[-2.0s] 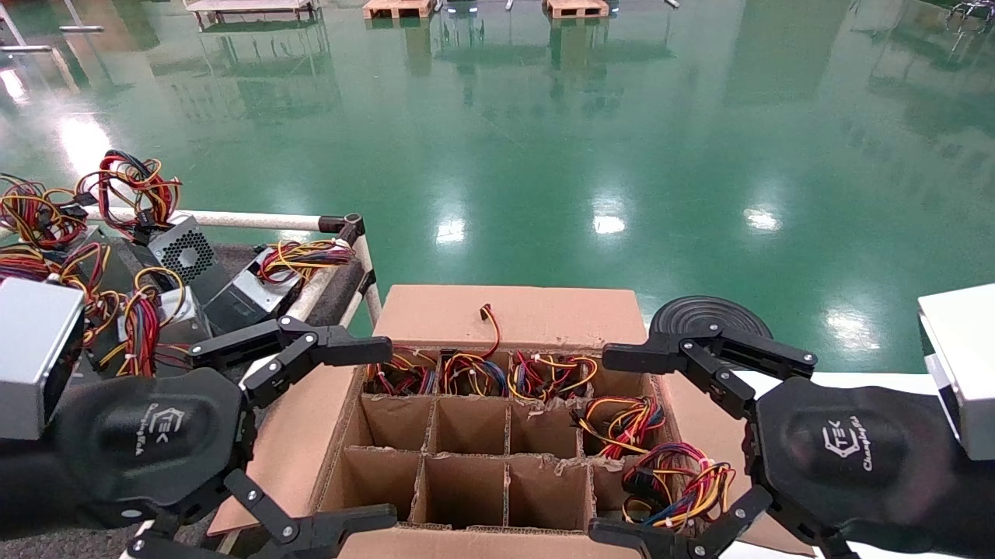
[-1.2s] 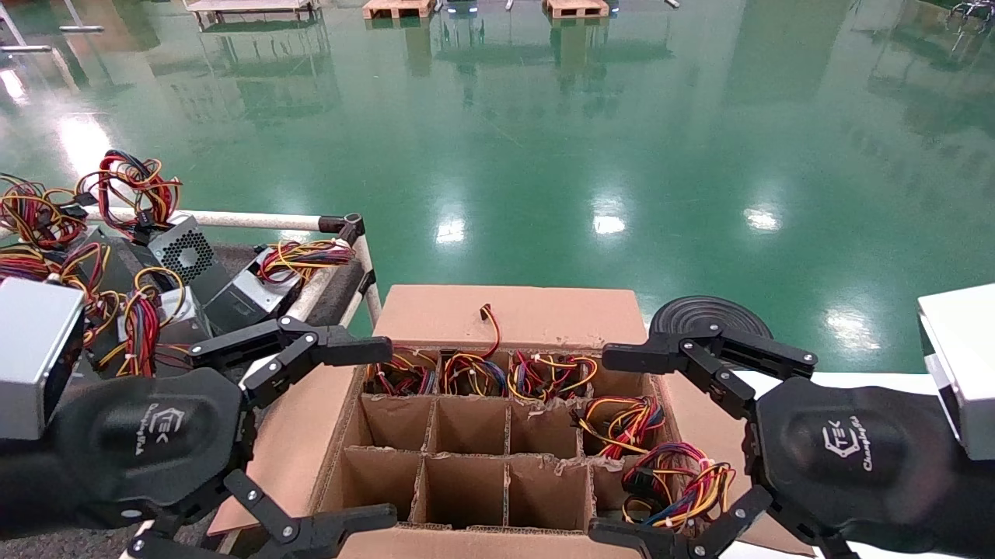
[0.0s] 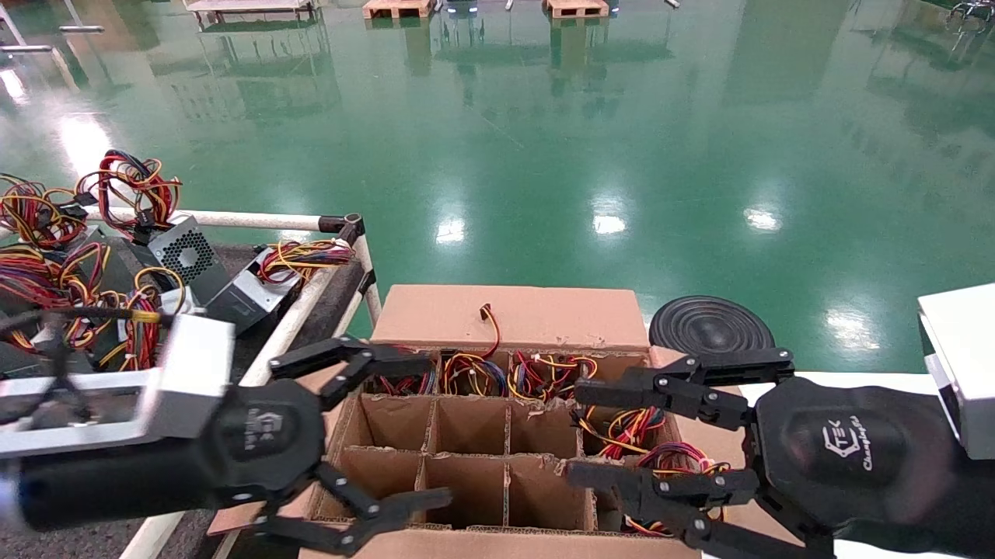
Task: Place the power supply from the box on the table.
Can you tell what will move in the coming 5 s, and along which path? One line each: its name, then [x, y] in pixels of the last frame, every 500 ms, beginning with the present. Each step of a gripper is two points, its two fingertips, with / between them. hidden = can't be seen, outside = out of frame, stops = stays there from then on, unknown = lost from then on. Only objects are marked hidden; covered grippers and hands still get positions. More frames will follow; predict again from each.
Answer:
robot's left gripper: [445, 493]/[432, 383] [526, 499]/[507, 401] [552, 507]/[532, 412] [581, 502]/[562, 412] [593, 487]/[577, 405] [601, 471]/[582, 395] [615, 459]/[593, 385] [630, 466]/[607, 391] [633, 468]/[609, 394] [635, 461]/[610, 390] [644, 453]/[618, 382]
robot's right gripper: [704, 534]/[702, 420] [689, 495]/[689, 447] [686, 476]/[686, 463] stops

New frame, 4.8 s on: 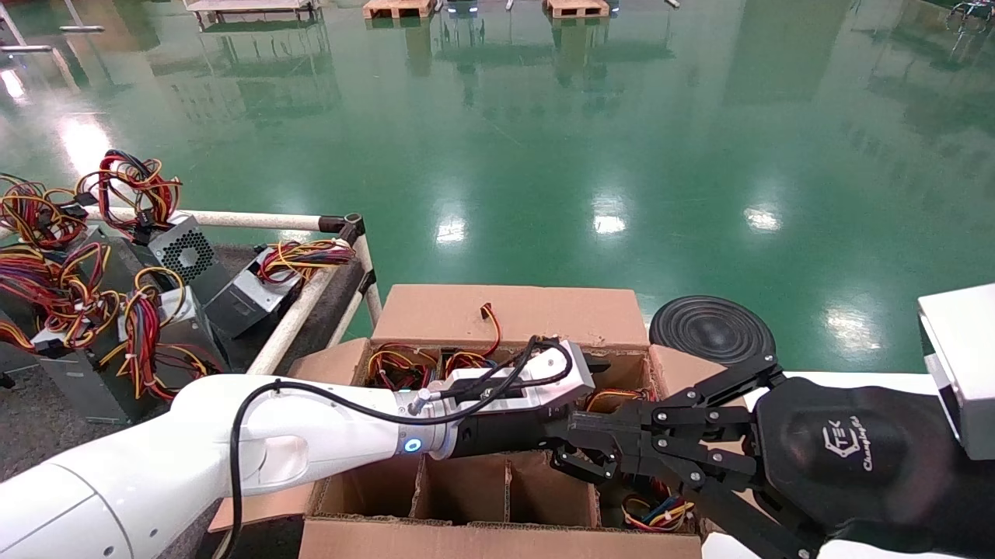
grey power supply with cables: [620, 439] [620, 439] [620, 439] [620, 439] [620, 439] hidden hidden hidden [641, 318] [635, 211] [559, 137]
robot's left gripper: [640, 457]/[615, 386] [650, 445]/[624, 375] [658, 437]/[632, 370] [662, 430]/[643, 381] [658, 424]/[650, 404] [656, 415]/[654, 410] [675, 353]/[673, 349] [716, 243]/[713, 239] [748, 126]/[745, 121] outside outside

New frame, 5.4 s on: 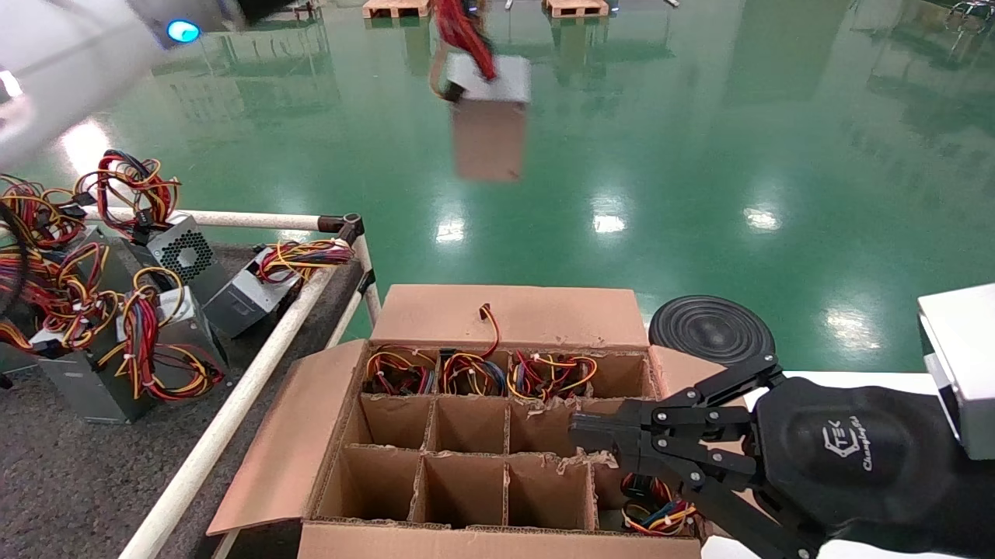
grey power supply with cables: [483, 84] [355, 101] [285, 92] [207, 96] [137, 92] [131, 134] [138, 188] [135, 205] [129, 223] [121, 254] [109, 275]
robot's left gripper: outside outside outside outside outside outside [60, 1]/outside [60, 18]/[56, 14] [61, 47]/[57, 42] [54, 107]/[51, 104] [49, 165]/[45, 162]

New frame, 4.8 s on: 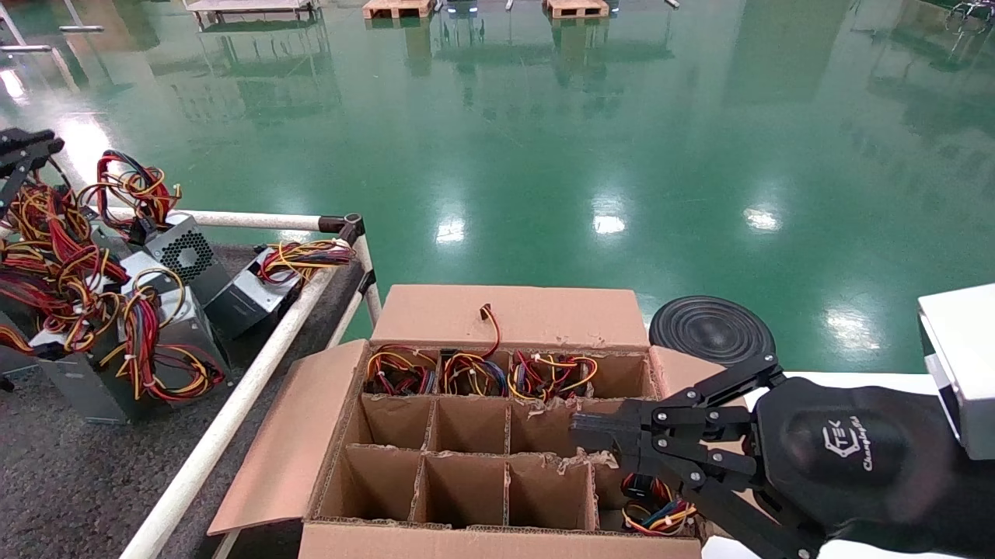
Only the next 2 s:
robot's left gripper: [47, 144]/[44, 140] [57, 187]/[53, 184] [81, 197]/[78, 195] [98, 198]/[95, 195] [94, 213]/[78, 197]

